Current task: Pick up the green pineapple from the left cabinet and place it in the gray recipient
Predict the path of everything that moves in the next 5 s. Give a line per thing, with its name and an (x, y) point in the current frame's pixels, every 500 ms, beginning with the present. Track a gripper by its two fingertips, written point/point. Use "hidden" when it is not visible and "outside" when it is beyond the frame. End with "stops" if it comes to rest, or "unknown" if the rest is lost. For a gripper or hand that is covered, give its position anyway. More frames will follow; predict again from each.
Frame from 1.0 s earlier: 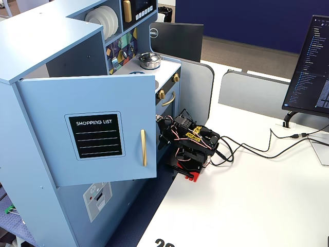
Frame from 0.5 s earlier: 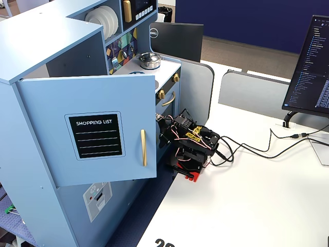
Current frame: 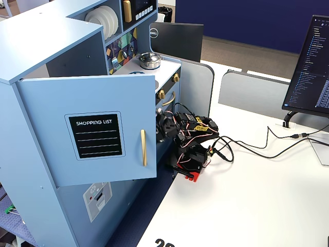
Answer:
black robot gripper: (140, 144)/(141, 139) (135, 143)/(135, 137) (129, 142)/(130, 134) (123, 141)/(124, 131) (118, 138)/(119, 128) (112, 136)/(114, 125) (108, 133)/(110, 123) (111, 127)/(112, 121) (123, 112)/(125, 106) (140, 82)/(143, 77) (138, 86)/(142, 80)

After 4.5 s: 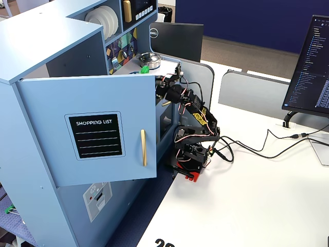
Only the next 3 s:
black robot gripper: (140, 82)/(143, 77) (138, 86)/(142, 80) (136, 90)/(141, 83) (134, 95)/(140, 85) (145, 135)/(148, 132) (149, 147)/(150, 144) (150, 146)/(151, 144)

